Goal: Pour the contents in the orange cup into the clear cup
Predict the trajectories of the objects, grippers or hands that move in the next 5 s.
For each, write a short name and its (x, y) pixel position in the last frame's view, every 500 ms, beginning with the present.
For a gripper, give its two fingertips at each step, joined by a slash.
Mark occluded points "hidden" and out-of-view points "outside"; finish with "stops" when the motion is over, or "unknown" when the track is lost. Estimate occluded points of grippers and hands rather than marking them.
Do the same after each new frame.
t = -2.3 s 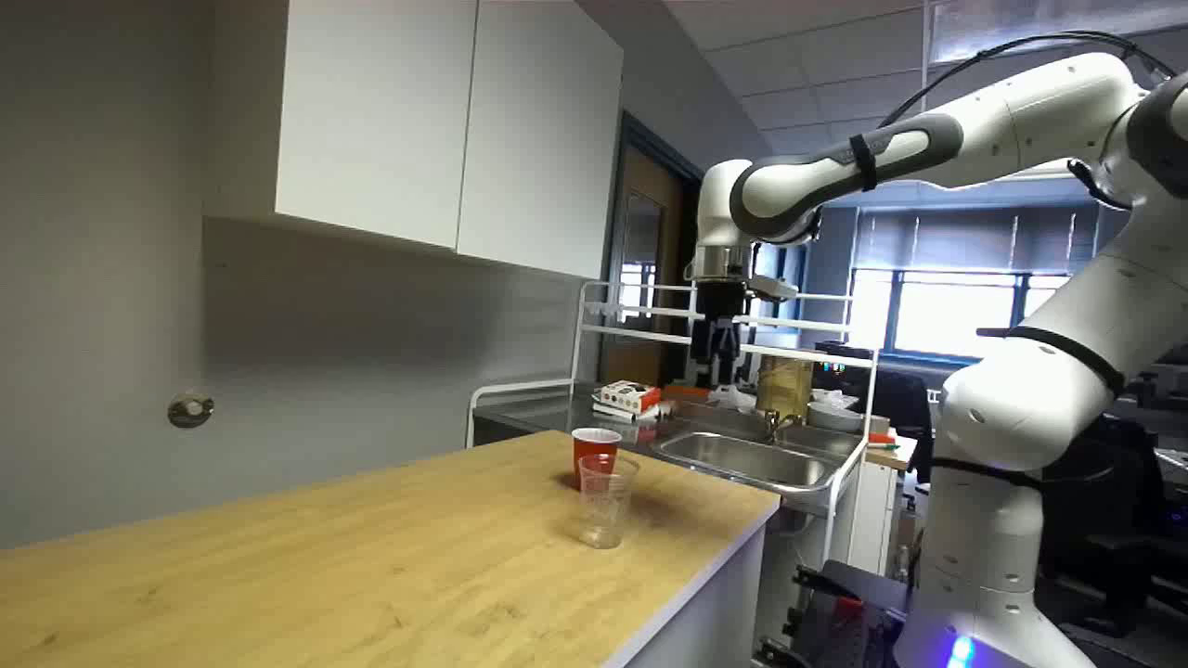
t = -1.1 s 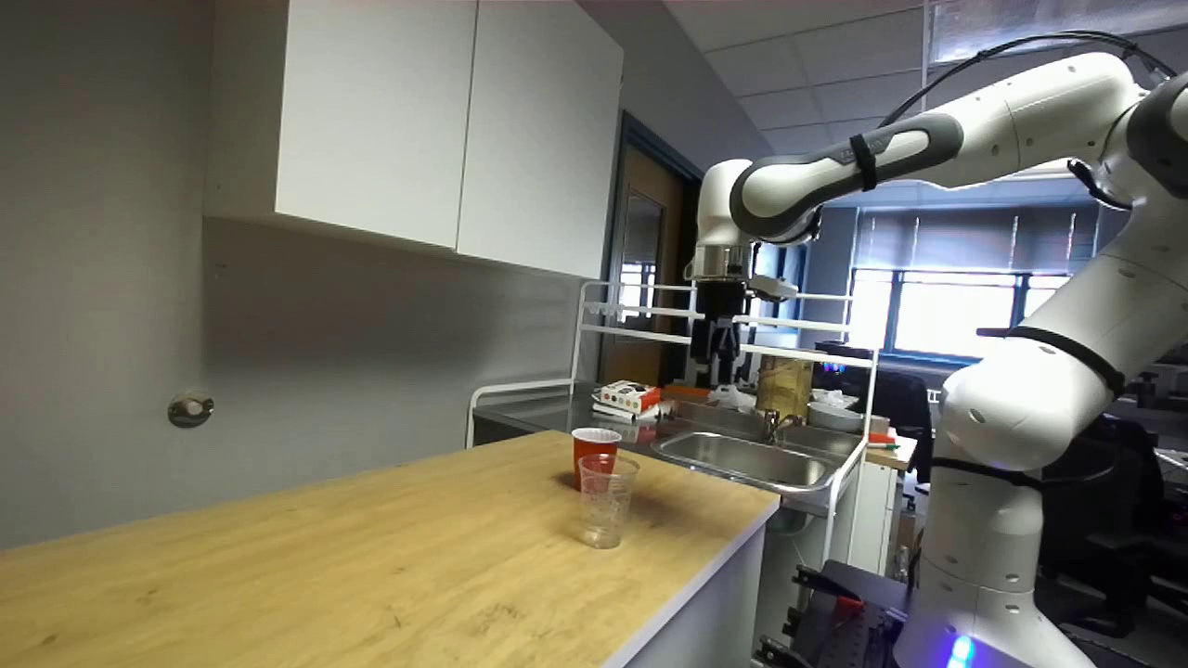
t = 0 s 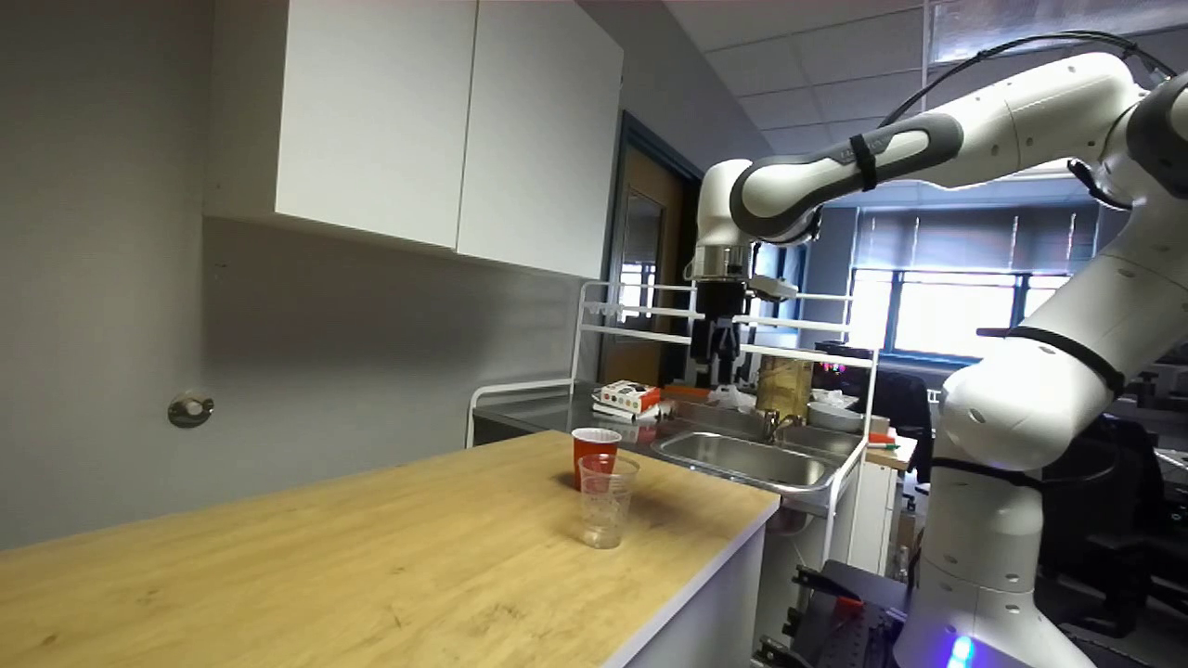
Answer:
orange plastic cup: (596, 458) (596, 458) (596, 458) (596, 458) (596, 458) (596, 458) (596, 457) (597, 448) (604, 439) (626, 433) (645, 430)
gripper: (723, 381)/(704, 387) (718, 383)/(697, 388) (687, 383)/(660, 388) (659, 388)/(631, 393) (635, 396)/(608, 399) (631, 424)/(604, 425) (627, 446)/(609, 447) (617, 445)/(615, 445) (618, 425)/(616, 426) (654, 418)/(652, 419) (685, 412)/(683, 413)

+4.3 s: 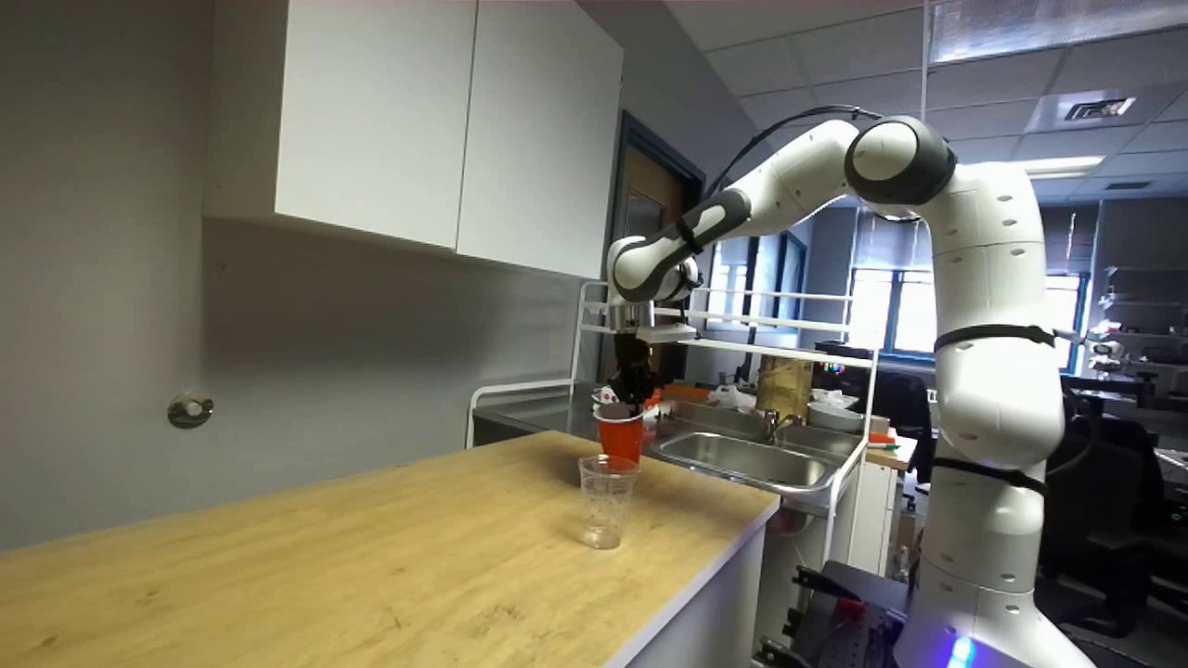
orange plastic cup: (620, 434) (639, 431) (653, 427) (642, 412) (640, 406) (634, 403) (627, 401) hidden hidden hidden hidden
brown snack pieces: hidden hidden hidden (638, 418) (634, 413) (625, 409) (613, 414) (603, 530) stops
gripper: (638, 419)/(637, 419) (683, 415)/(682, 416) (669, 402)/(668, 403) (658, 393)/(656, 394) (661, 385)/(659, 386) (659, 386)/(656, 387) (647, 378)/(645, 379) (642, 373)/(640, 374) (651, 366)/(649, 367) (662, 362)/(660, 363) (668, 363)/(666, 364)

